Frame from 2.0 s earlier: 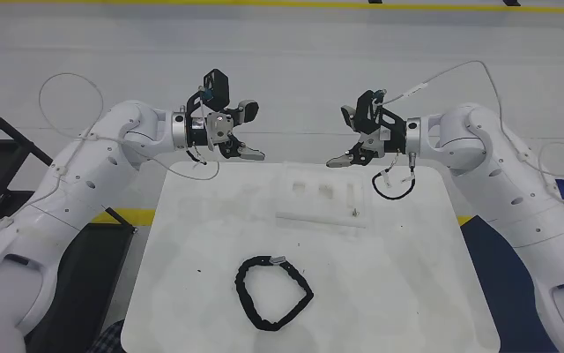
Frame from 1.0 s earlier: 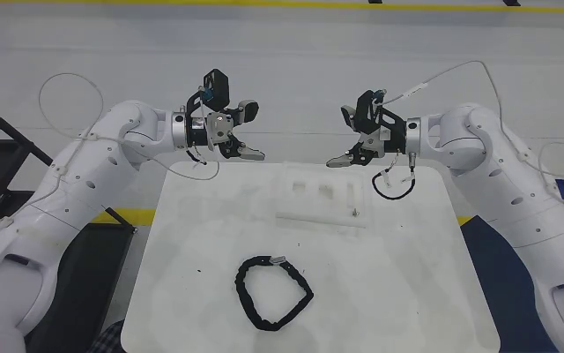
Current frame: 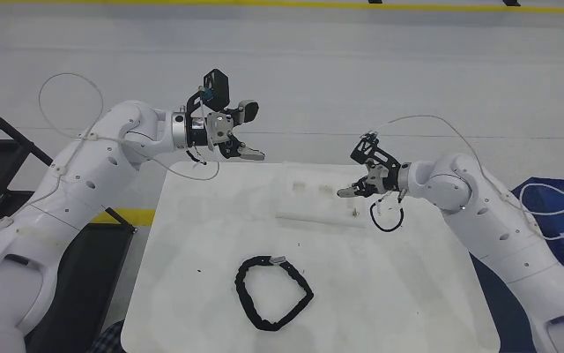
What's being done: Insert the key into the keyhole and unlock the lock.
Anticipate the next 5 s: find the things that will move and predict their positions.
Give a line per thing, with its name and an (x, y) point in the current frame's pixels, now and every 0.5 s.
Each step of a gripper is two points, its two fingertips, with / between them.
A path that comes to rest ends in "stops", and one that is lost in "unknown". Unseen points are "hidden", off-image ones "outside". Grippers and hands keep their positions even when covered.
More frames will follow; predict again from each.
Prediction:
small silver key: (355, 213) (355, 213) (355, 213) (355, 213) hidden hidden hidden (355, 213) (355, 212) (353, 207) (345, 198)
robot's right gripper: (337, 196)/(361, 163) (334, 202)/(367, 190) (330, 206)/(365, 200) (330, 208)/(365, 202) (332, 221)/(362, 207) (339, 217)/(362, 209) (343, 215)/(358, 210) (348, 215)/(355, 213) (353, 215)/(354, 215) (355, 207)/(355, 206) (342, 201)/(343, 201)

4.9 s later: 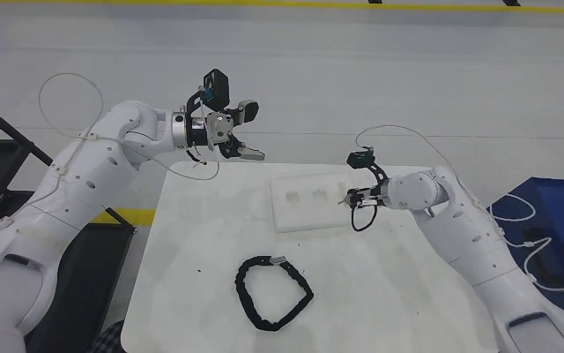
small silver key: (345, 200) (348, 188) (363, 175) (382, 169) stops
robot's left gripper: (257, 106)/(264, 159) (257, 106)/(264, 159) (257, 106)/(264, 159) (257, 106)/(264, 159) (265, 132)/(269, 184) (275, 187)/(272, 239) (275, 228)/(266, 277) (274, 228)/(266, 276) (271, 231)/(268, 280) (275, 238)/(270, 288) (276, 242)/(272, 285)
robot's right gripper: (344, 200)/(345, 200) (335, 197)/(335, 197) (367, 171)/(367, 171) (383, 169)/(383, 169) stops

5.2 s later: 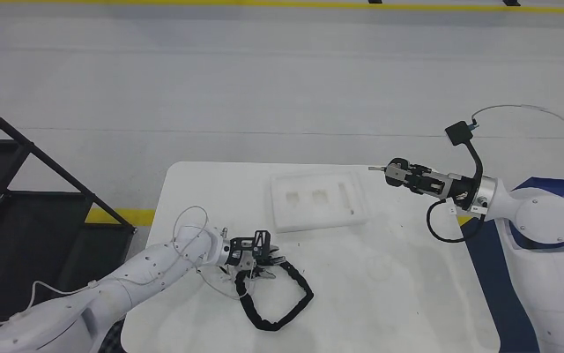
small silver key: (382, 169) (382, 169) (378, 182) (375, 196) (373, 204) (372, 210) (371, 217) (370, 224) (371, 221) stops
black sleeved chain lock: (273, 293) (272, 291) (281, 278) (290, 264) (297, 257) (304, 252) (312, 247) (327, 243) (335, 235) stops
robot's left gripper: (277, 247)/(274, 279) (279, 254)/(278, 258) (289, 246)/(289, 251) (301, 240)/(300, 245) (318, 223)/(317, 229) (317, 217)/(317, 223) (326, 217)/(326, 223) (340, 217)/(340, 223) (348, 212)/(349, 218) stops
robot's right gripper: (383, 169)/(383, 169) (383, 169)/(383, 169) (383, 169)/(383, 169) (374, 195)/(375, 195) (376, 213)/(376, 213) (376, 213)/(376, 213) (373, 218)/(373, 218) (371, 223)/(372, 223) (372, 221)/(372, 221) (373, 220)/(374, 220) (371, 216)/(371, 216)

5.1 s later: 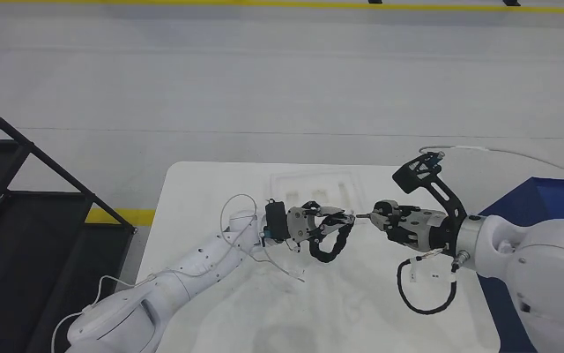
robot's right gripper: (369, 216)/(369, 215) (365, 216)/(366, 216) (363, 218)/(364, 218) (363, 217)/(364, 216) (363, 217)/(364, 217) (360, 221)/(361, 221) (359, 227)/(360, 227) (345, 250)/(375, 216) (357, 267)/(381, 204) (358, 264)/(383, 202) (357, 276)/(376, 205)

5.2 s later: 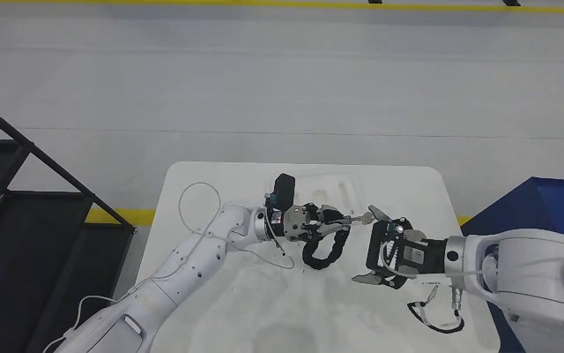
small silver key: (362, 219) (360, 217) (361, 220) (363, 228) (362, 233) (361, 236) (360, 239) (358, 246) (348, 267) (336, 283) (333, 289)
black sleeved chain lock: (326, 243) (328, 244) (327, 244) (328, 250) (329, 254) (330, 256) (333, 263) (334, 270) (323, 274) (318, 278) (317, 284)
robot's left gripper: (343, 216)/(344, 221) (346, 217)/(346, 222) (348, 220)/(348, 225) (350, 229)/(350, 234) (348, 229)/(348, 235) (347, 231)/(347, 236) (348, 235)/(348, 240) (349, 238)/(349, 244) (335, 260)/(335, 265) (327, 255)/(325, 286) (314, 194)/(317, 245)
robot's right gripper: (354, 285)/(368, 212) (346, 286)/(359, 213) (353, 277)/(366, 204) (363, 265)/(366, 200) (362, 242)/(363, 218) (357, 236)/(357, 234) (355, 239)/(355, 237) (353, 247)/(355, 239) (362, 277)/(375, 218) (361, 281)/(372, 222) (354, 267)/(362, 211)

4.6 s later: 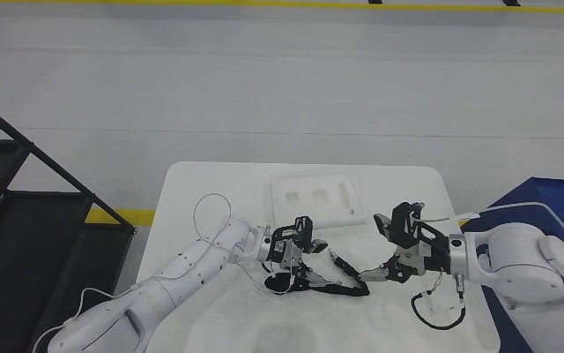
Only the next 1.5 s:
robot's left gripper: (326, 243)/(324, 283) (310, 183)/(313, 233) (288, 139)/(292, 189) (272, 108)/(279, 159)
robot's right gripper: (360, 282)/(370, 223) (353, 259)/(361, 204) (356, 214)/(361, 158) (355, 177)/(360, 122)

